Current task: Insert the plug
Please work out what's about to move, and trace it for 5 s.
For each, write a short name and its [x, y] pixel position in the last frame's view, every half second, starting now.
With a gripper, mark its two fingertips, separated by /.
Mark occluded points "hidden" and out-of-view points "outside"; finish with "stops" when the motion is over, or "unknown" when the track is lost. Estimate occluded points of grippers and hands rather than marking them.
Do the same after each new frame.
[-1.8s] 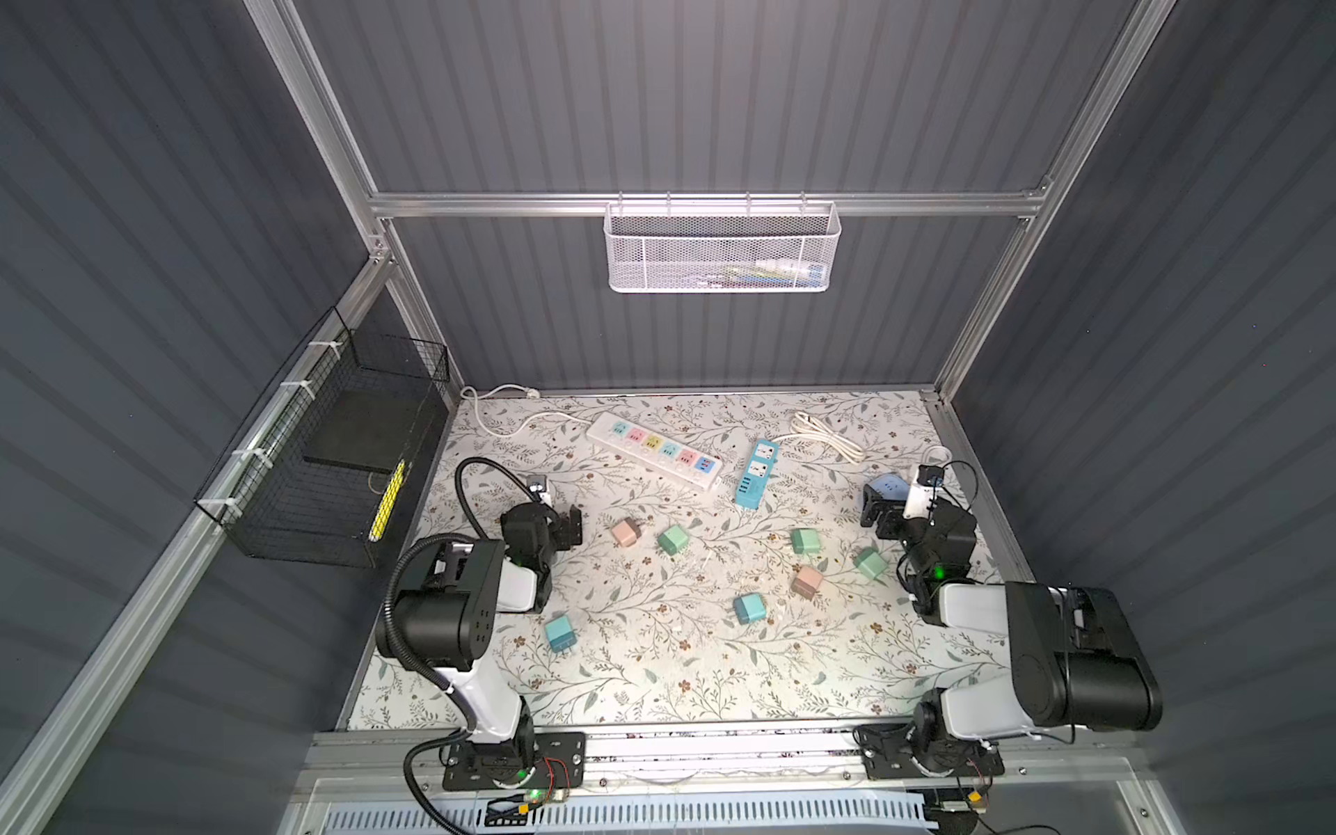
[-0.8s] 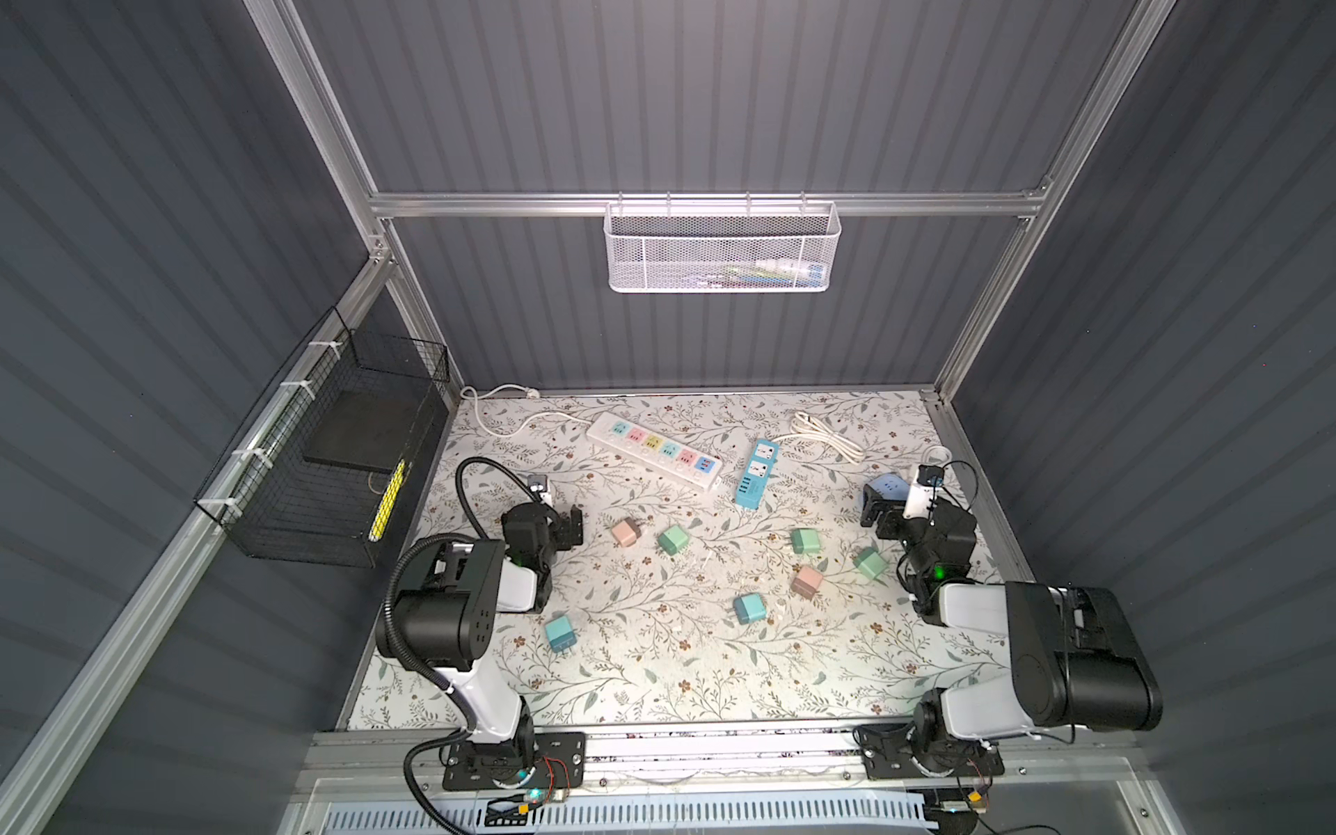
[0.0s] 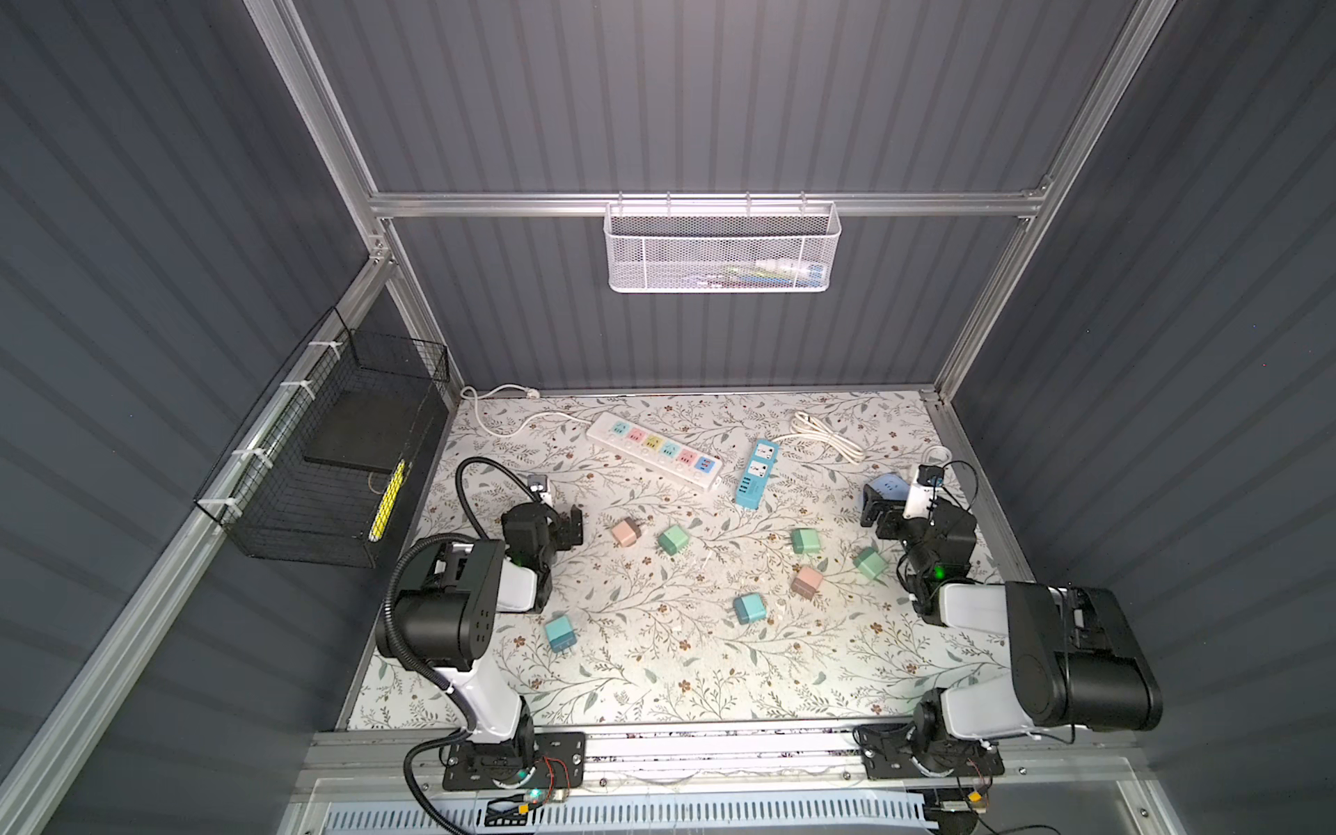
blue square power socket: [889, 499] [889, 499] [889, 499] [889, 499] [885, 499] [867, 488] [862, 484] [850, 498] stops
robot's left gripper: [524, 509]/[572, 508] [503, 436]/[557, 426] [530, 399]/[568, 369] [608, 433]/[648, 416] [612, 435]/[651, 419] [611, 437]/[651, 421] [610, 437]/[650, 422] [610, 437]/[650, 422] [613, 438]/[653, 423] [634, 450]/[674, 441] [706, 507]/[741, 518]
robot's right gripper: [865, 488]/[914, 491] [863, 393]/[917, 399] [880, 434]/[919, 460] [895, 461]/[930, 491] [883, 476]/[916, 505] [838, 482]/[868, 508] [859, 435]/[894, 456] [840, 464]/[874, 481] [841, 459]/[877, 478] [850, 493]/[879, 508] [849, 525]/[875, 540]

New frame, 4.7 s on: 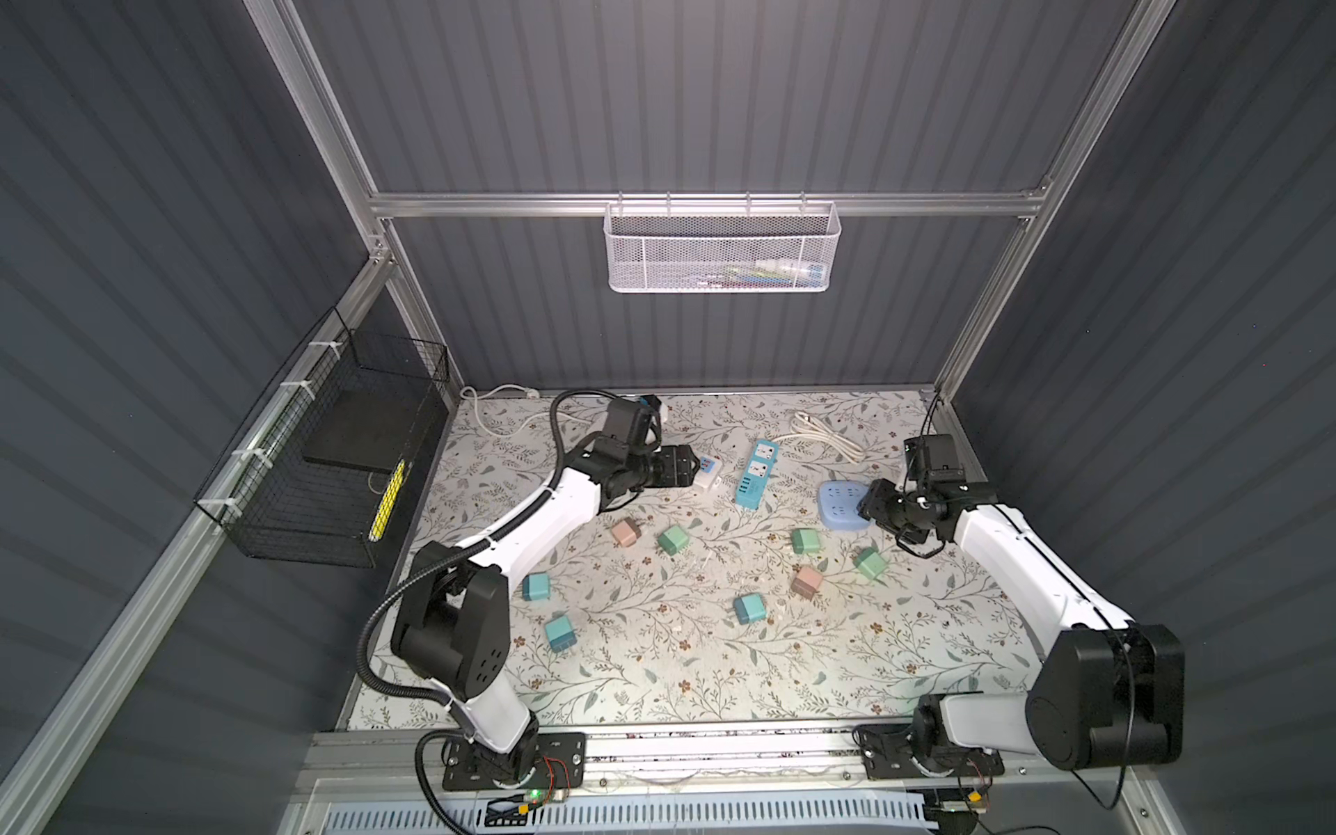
teal plug cube: [749, 607] hidden hidden hidden hidden [772, 568] [769, 561] [770, 557] [770, 557] hidden hidden
robot's left gripper: [662, 466]/[699, 464] [721, 542]/[753, 563] [724, 587]/[744, 623] [737, 589]/[752, 619] [744, 595]/[756, 615] [755, 564]/[769, 584] [762, 548]/[776, 569] [767, 549]/[779, 570] [768, 548]/[781, 569] [739, 503]/[770, 532] [709, 445]/[759, 471]
robot's right gripper: [858, 506]/[885, 521] [842, 530]/[870, 544] [835, 530]/[865, 546] [841, 528]/[870, 545] [843, 529]/[872, 545] [841, 531]/[865, 543] [803, 535]/[822, 541] [772, 550]/[790, 552] [767, 555]/[777, 556] [805, 513]/[818, 513] [855, 467]/[868, 466]

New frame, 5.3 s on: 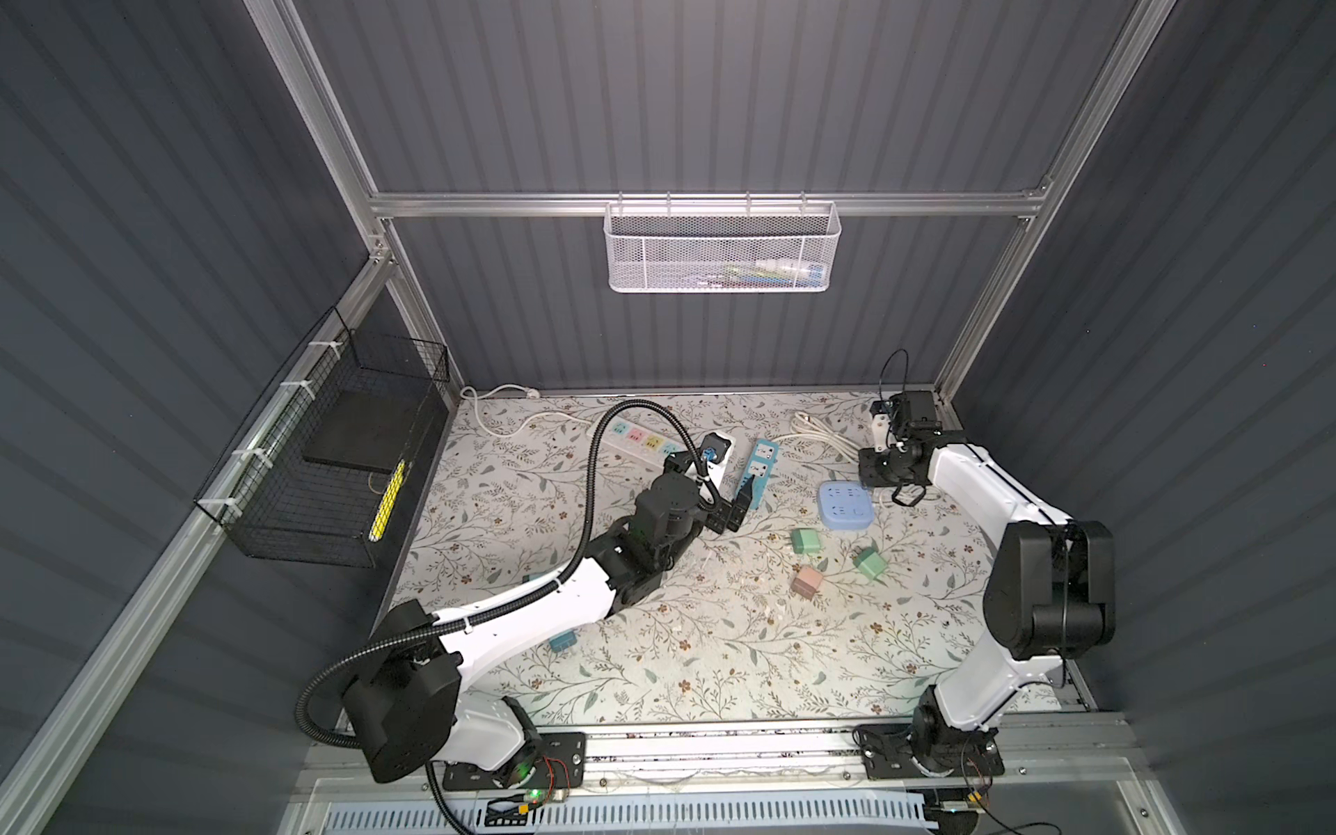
blue square power socket: [845, 505] [845, 505] [845, 505] [844, 507] [843, 509] [836, 515] [825, 525] [817, 530] stops
teal plug cube: hidden [858, 486] [858, 486] [855, 489] [852, 491] [845, 496] [834, 507] [824, 512] stops
robot's right gripper: [861, 473]/[875, 473] [852, 482]/[865, 481] [851, 482]/[864, 481] [848, 486]/[861, 486] [845, 487]/[857, 486] [844, 489]/[857, 488] [823, 506]/[836, 507] [818, 512]/[832, 512] [809, 515]/[828, 514] [815, 504]/[842, 504] [822, 506]/[848, 508]

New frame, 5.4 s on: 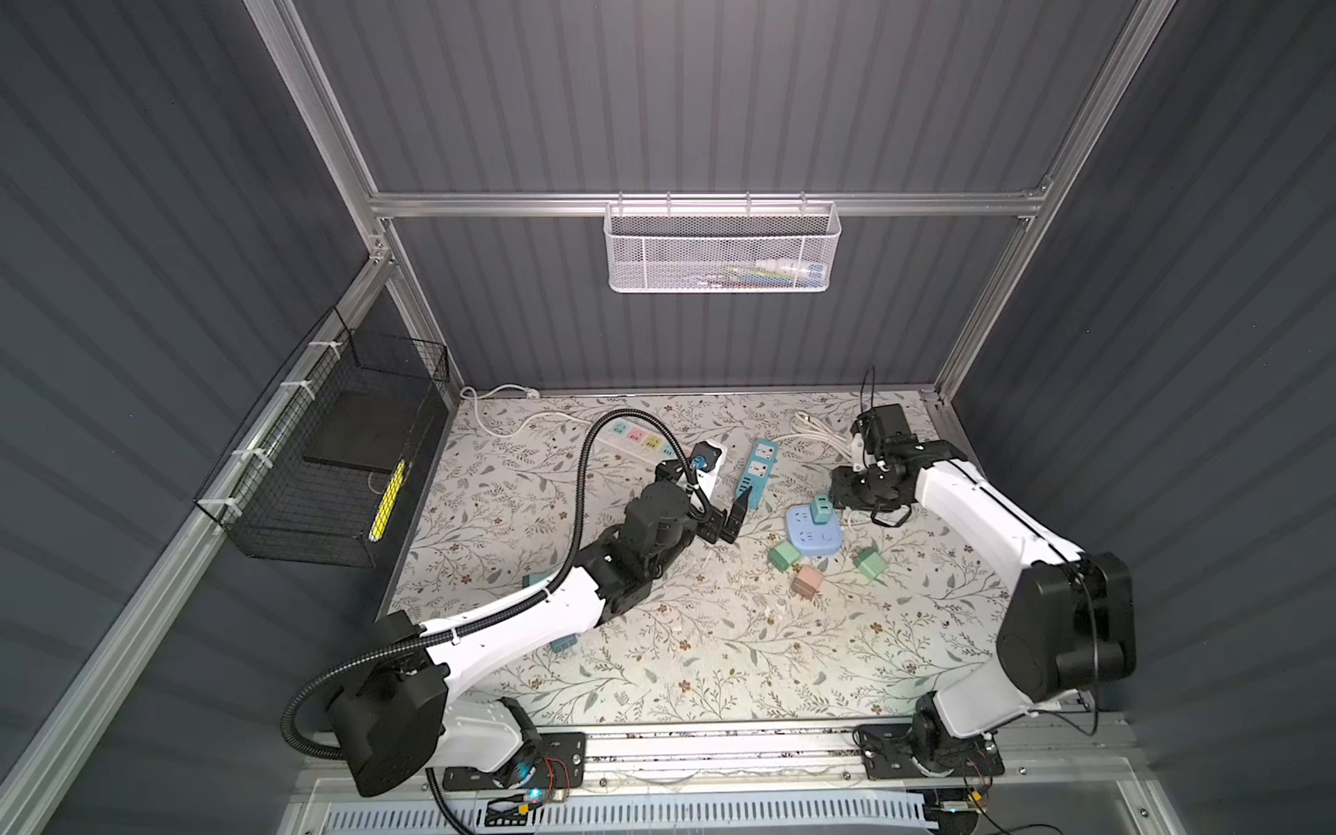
pink plug cube: [806, 580] [806, 580] [806, 580] hidden hidden hidden hidden hidden hidden [781, 562] [784, 539]
robot's left gripper: [697, 460]/[749, 489] [697, 470]/[746, 495] [702, 477]/[749, 499] [705, 485]/[751, 507] [705, 485]/[751, 508] [701, 497]/[740, 515] [727, 541]/[763, 566] [746, 570]/[778, 596] [751, 579]/[772, 597] [755, 570]/[772, 586] [779, 531]/[796, 547]
robot's right gripper: [829, 498]/[857, 500] [834, 519]/[863, 525] [815, 555]/[843, 570] [794, 570]/[816, 581] [766, 584]/[784, 593] [788, 538]/[813, 551] [839, 519]/[865, 533] [837, 524]/[860, 538] [841, 531]/[864, 545] [842, 537]/[865, 551] [831, 527]/[848, 537]

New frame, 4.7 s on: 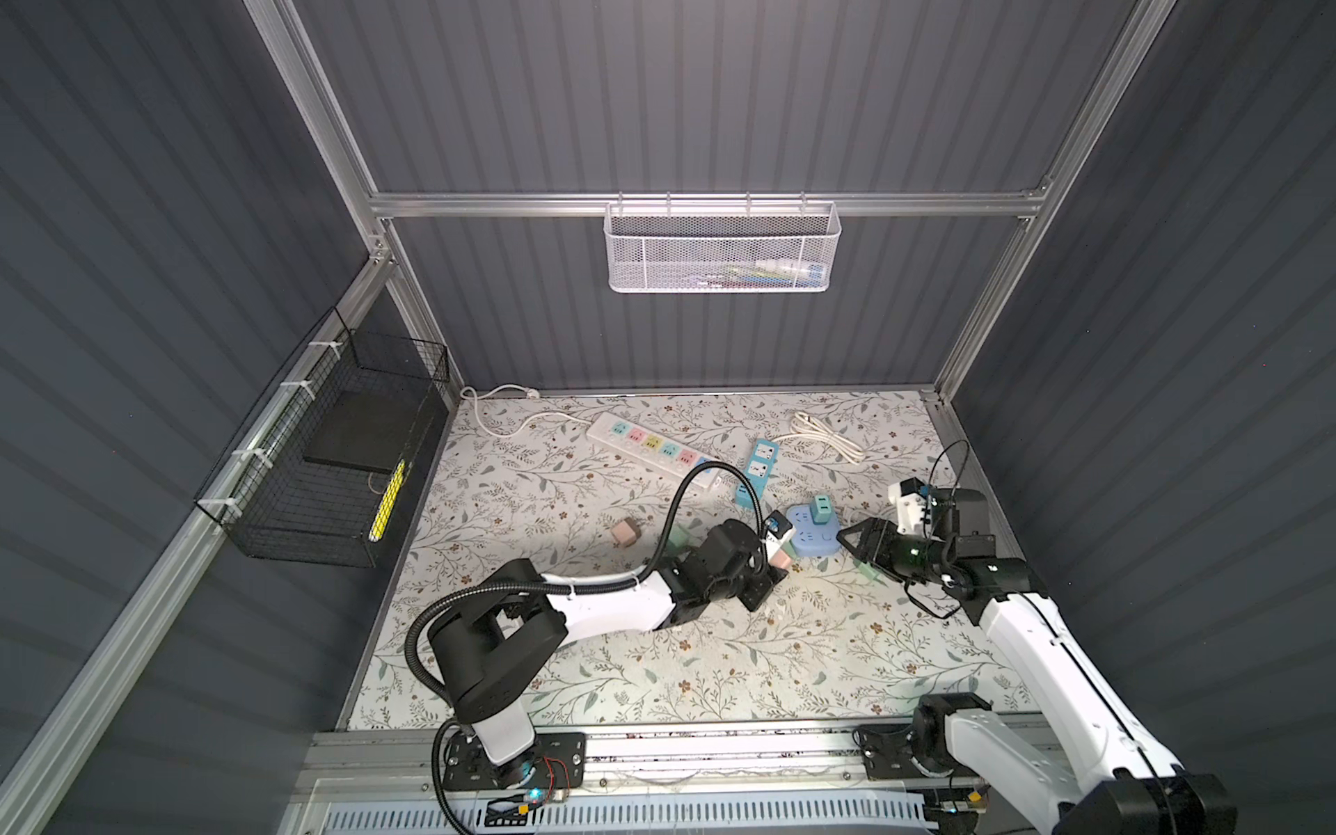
pink plug cube: [781, 562] [787, 520] [787, 520] [787, 520] [788, 520] [810, 526] hidden hidden hidden hidden hidden
robot's left gripper: [770, 557]/[786, 574] [782, 519]/[799, 534] [786, 522]/[802, 537] [785, 521]/[801, 535] [782, 516]/[804, 535] [743, 502]/[779, 524] [702, 503]/[744, 518] [696, 501]/[738, 515] stops
robot's right gripper: [839, 536]/[858, 548] [809, 524]/[828, 531] [790, 504]/[809, 509] [784, 517]/[799, 521] [783, 516]/[794, 519] [805, 507]/[818, 508] [815, 506]/[829, 506] [809, 514]/[822, 515] stops

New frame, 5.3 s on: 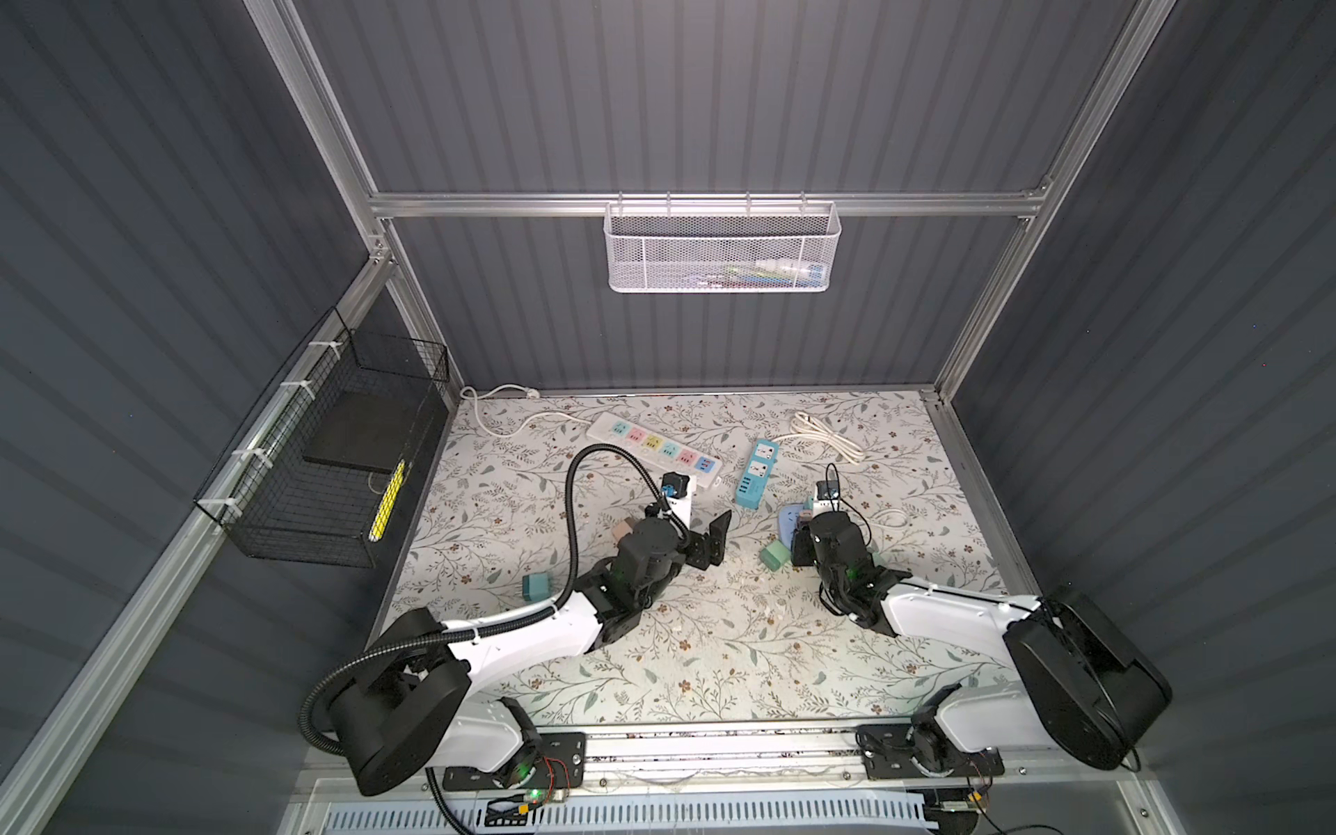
robot's left gripper: [686, 499]/[729, 513] [666, 506]/[709, 518] [666, 507]/[708, 519] [660, 511]/[702, 523] [661, 508]/[702, 520] [661, 506]/[702, 518] [659, 513]/[700, 525] [654, 510]/[695, 522] stops
robot's right gripper: [798, 521]/[812, 520] [788, 518]/[802, 517] [789, 519]/[803, 519] [788, 516]/[802, 516] [788, 516]/[802, 515] [785, 516]/[799, 515] [780, 518]/[794, 519] [776, 517]/[798, 517] [785, 482]/[815, 482] [788, 512]/[816, 513] [782, 496]/[817, 497]

